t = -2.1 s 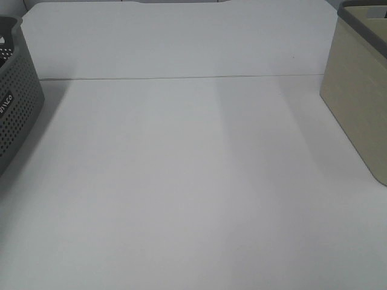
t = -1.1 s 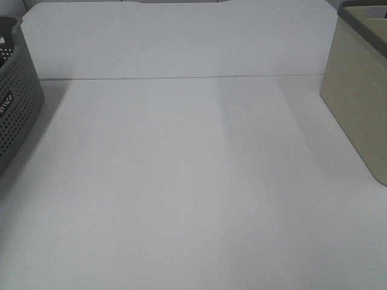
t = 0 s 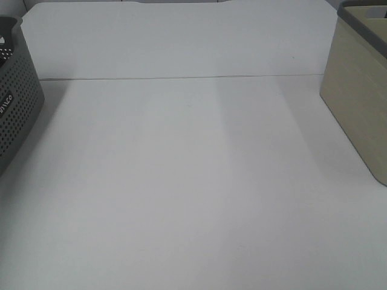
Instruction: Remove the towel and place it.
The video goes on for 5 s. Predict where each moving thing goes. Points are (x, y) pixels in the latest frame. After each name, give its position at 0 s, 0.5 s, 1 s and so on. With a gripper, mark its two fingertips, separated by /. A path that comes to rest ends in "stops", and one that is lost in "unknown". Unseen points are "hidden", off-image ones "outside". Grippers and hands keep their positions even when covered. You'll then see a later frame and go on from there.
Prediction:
blue towel: hidden (2, 61) (1, 50) (6, 72) (20, 86) (44, 72) (68, 58) (67, 60) (68, 63) (94, 69) (138, 79)
right gripper: outside outside outside outside outside outside (230, 62)/(253, 51) (152, 91)/(172, 77) (117, 107)/(128, 101) outside outside

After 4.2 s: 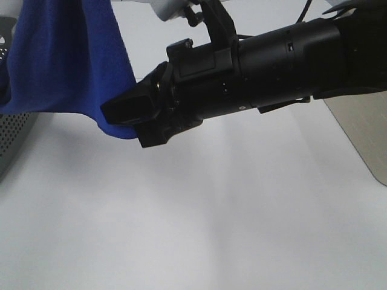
blue towel: (68, 63) (111, 73) (157, 82) (211, 82) (221, 73) (192, 57) (163, 41) (165, 39) (165, 48) (182, 43) (186, 43)

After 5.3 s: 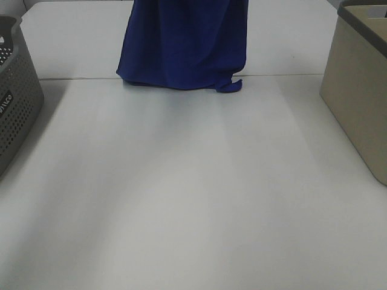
blue towel: (186, 45) (183, 53) (187, 53) (182, 104) (184, 150) (186, 182) (183, 190) (184, 165) (190, 94) (177, 92) (193, 43)
left gripper: outside outside (99, 25)/(104, 22) (56, 104)/(64, 99) (30, 203)/(39, 193) (13, 278)/(23, 268) (12, 289)/(21, 282) outside outside outside outside
right gripper: outside outside (282, 19)/(288, 22) (304, 94)/(311, 99) (318, 176)/(327, 183) (326, 232)/(336, 240) (327, 246)/(336, 254) outside outside outside outside

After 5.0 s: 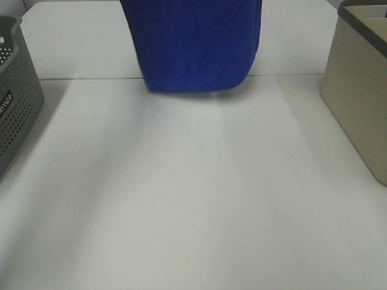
blue towel: (193, 43) (187, 43) (181, 43) (185, 57) (190, 74) (190, 117) (190, 170) (191, 205) (193, 208) stops
left gripper: outside outside (93, 6)/(97, 5) (76, 49)/(83, 47) (63, 68)/(71, 64) (54, 140)/(62, 134) (38, 265)/(48, 257) outside outside outside outside
right gripper: outside outside outside (286, 17)/(291, 20) (314, 19)/(320, 22) (316, 107)/(323, 112) (334, 207)/(342, 213) outside outside outside outside

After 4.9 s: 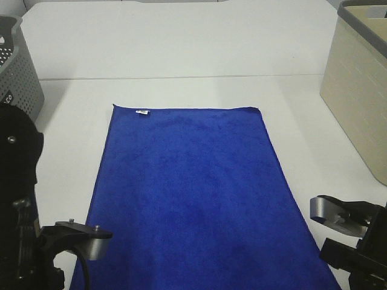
blue towel: (195, 208) (193, 208) (185, 208) stops
left gripper: outside outside outside outside (47, 201)/(85, 213) (41, 128)/(77, 128) (70, 107)/(101, 107) (86, 113)/(114, 113) (92, 120)/(119, 118) (97, 118)/(124, 116) (106, 118)/(132, 114)
right gripper: outside outside outside outside (293, 161)/(328, 167) (266, 101)/(295, 108) (266, 81)/(292, 87) (263, 105)/(287, 110) (260, 117)/(283, 123) (254, 118)/(277, 124) (240, 118)/(264, 121)

